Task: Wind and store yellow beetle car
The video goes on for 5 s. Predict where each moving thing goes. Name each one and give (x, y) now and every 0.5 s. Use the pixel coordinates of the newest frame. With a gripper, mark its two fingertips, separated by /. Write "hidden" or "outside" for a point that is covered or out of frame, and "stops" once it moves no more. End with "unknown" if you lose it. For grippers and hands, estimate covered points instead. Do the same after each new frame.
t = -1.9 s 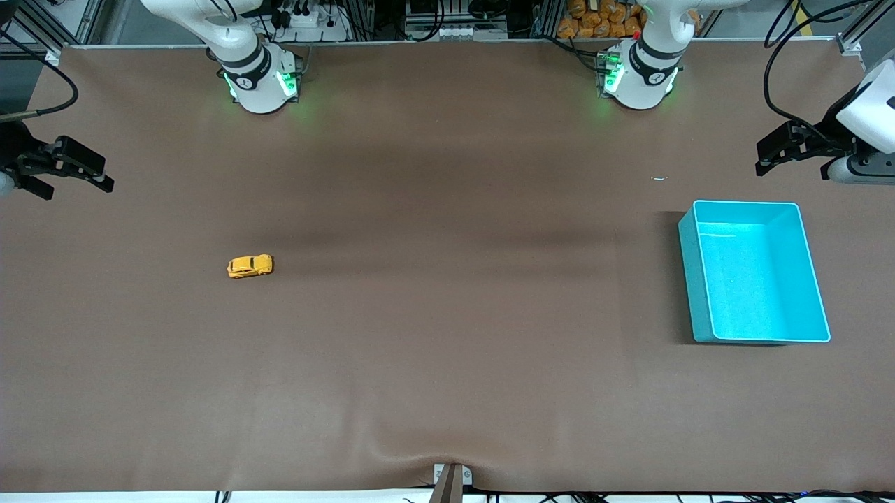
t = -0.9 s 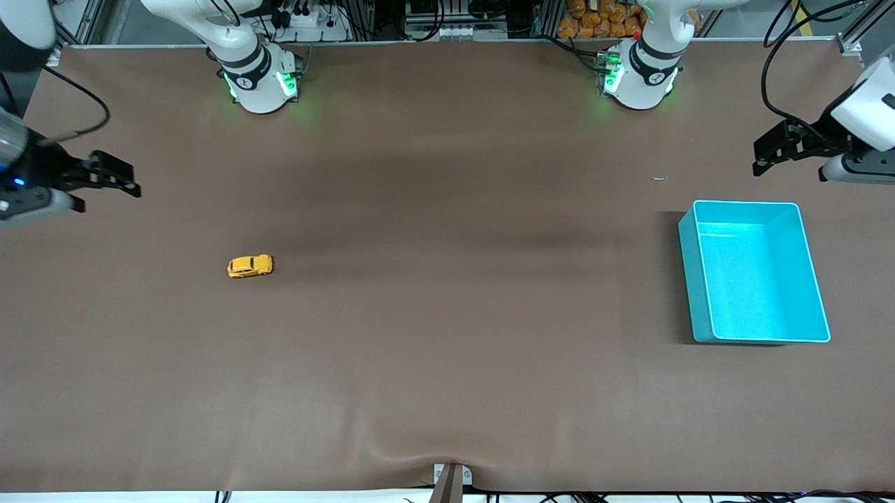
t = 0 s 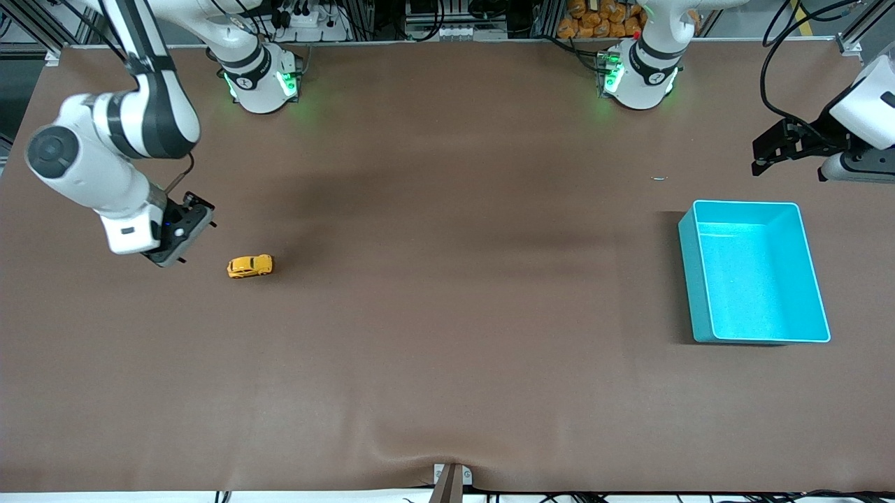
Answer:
yellow beetle toy car: (250, 265) (250, 265) (250, 265) (250, 265) (249, 266) (238, 267) (222, 268) (209, 268) (195, 269) (181, 270) (199, 270)
robot's right gripper: (183, 259)/(211, 226) (223, 273)/(233, 236) (240, 278)/(244, 244) (246, 274)/(248, 257) (245, 274)/(246, 258) (232, 275)/(234, 259) (217, 275)/(220, 259) (204, 275)/(208, 260) (189, 276)/(192, 260) (174, 276)/(178, 260) (159, 281)/(165, 255)

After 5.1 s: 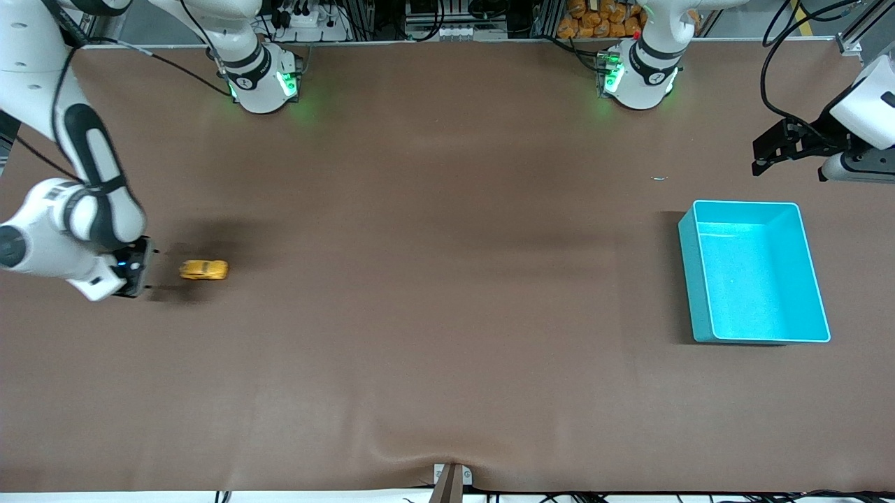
yellow beetle toy car: (204, 270) (367, 267) (559, 256) (653, 243) (653, 243) (653, 243) (653, 243) (653, 243) (656, 250) (688, 263) (706, 270)
robot's left gripper: (757, 171)/(817, 176) (757, 171)/(818, 176) (749, 184)/(807, 188) (716, 206)/(765, 194) (646, 229)/(678, 205) (651, 237)/(671, 208) (651, 250)/(661, 219) (642, 252)/(650, 225) (641, 255)/(646, 238) (673, 267)/(683, 250) (747, 274)/(765, 264)
robot's right gripper: (146, 284)/(153, 253) (107, 283)/(118, 247) (87, 291)/(104, 254) (69, 302)/(98, 268) (58, 285)/(104, 260) (73, 260)/(123, 244) (52, 232)/(109, 220) (67, 226)/(122, 217) (68, 222)/(122, 213) (60, 218)/(115, 209) (59, 217)/(114, 209)

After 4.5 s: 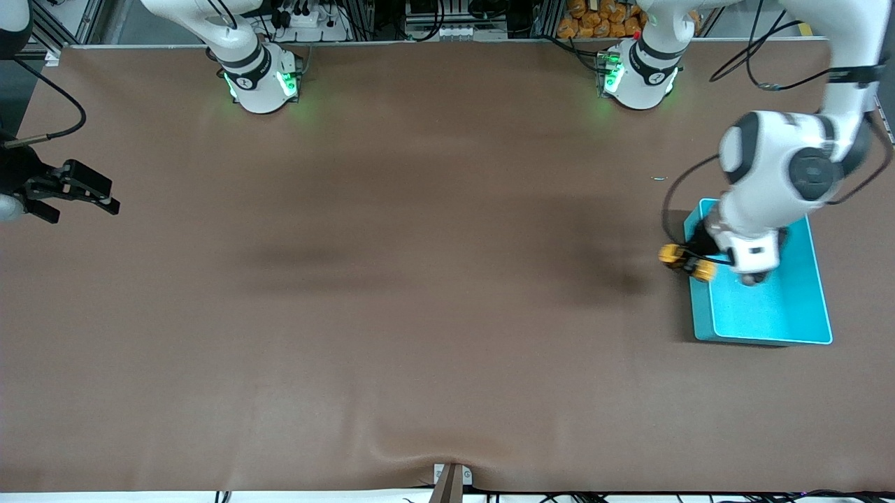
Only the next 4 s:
yellow beetle toy car: (688, 263) (706, 270) (724, 277) (742, 285) stops
robot's left gripper: (672, 267)/(682, 250) (747, 274)/(765, 263) (738, 278)/(760, 276) (734, 275)/(759, 275) (749, 280)/(796, 282) (750, 234)/(805, 235) (766, 169)/(827, 168) (755, 157)/(815, 158) (750, 156)/(811, 158)

